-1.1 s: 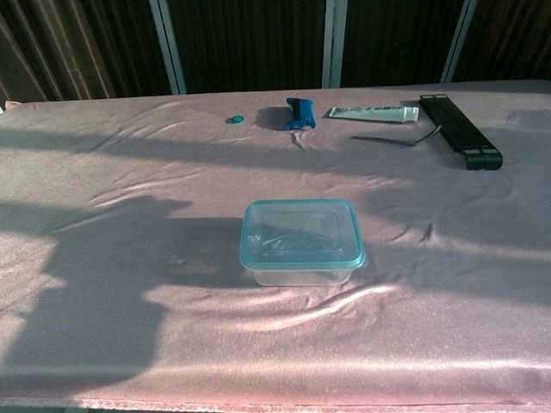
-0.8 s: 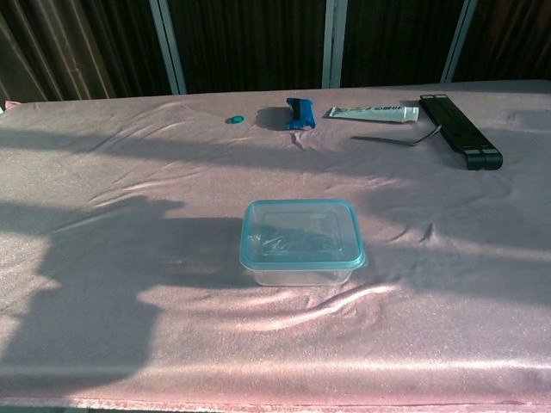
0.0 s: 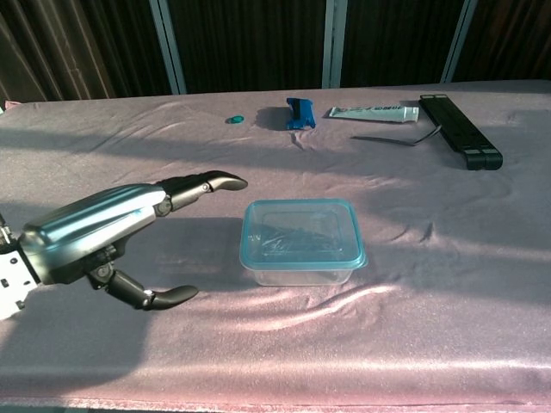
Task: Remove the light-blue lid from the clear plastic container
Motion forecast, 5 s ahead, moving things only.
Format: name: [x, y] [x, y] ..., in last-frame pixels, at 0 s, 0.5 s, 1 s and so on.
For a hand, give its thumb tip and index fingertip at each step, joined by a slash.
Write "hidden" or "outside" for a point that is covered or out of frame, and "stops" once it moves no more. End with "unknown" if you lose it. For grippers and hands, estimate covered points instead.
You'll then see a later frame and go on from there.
light-blue lid: [302, 233] [302, 233] [302, 233] [305, 229] [306, 227] [310, 239] [320, 248] [319, 249] [316, 250] stops
clear plastic container: [302, 244] [302, 244] [302, 244] [305, 240] [306, 238] [310, 250] [319, 259] [319, 260] [316, 261] stops
left robot hand: [197, 290]/[247, 184] [267, 288]/[312, 194] [277, 280]/[315, 194] [280, 273]/[313, 195] [283, 272]/[313, 192] [286, 285]/[318, 202] [294, 295]/[327, 209] [294, 297]/[325, 210] [290, 298]/[323, 211] [288, 299]/[322, 213] [285, 300]/[320, 215]
right robot hand: outside outside outside outside outside outside [458, 268]/[405, 203] [381, 292]/[353, 260] [373, 290]/[347, 258] [370, 289]/[343, 255] [367, 280]/[342, 246]

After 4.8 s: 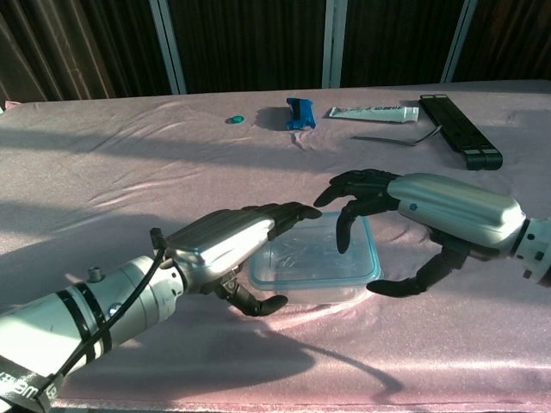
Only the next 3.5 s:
light-blue lid: [314, 250] [313, 248] [324, 251] [328, 248] [330, 227] [351, 184] [388, 208] [394, 233]
clear plastic container: [313, 261] [313, 261] [326, 270] [335, 285] [344, 299] [349, 303] stops
left robot hand: [287, 299]/[321, 214] [283, 301]/[319, 216] [281, 310]/[323, 223] [282, 313]/[327, 225] [273, 296]/[317, 205] [249, 271]/[292, 180] [185, 247]/[225, 157] [69, 230]/[107, 142]
right robot hand: [368, 286]/[342, 252] [366, 271]/[342, 236] [359, 254]/[338, 224] [347, 242]/[343, 228] [347, 221]/[352, 211] [373, 185]/[377, 176] [409, 214]/[372, 171] [480, 262]/[411, 174]

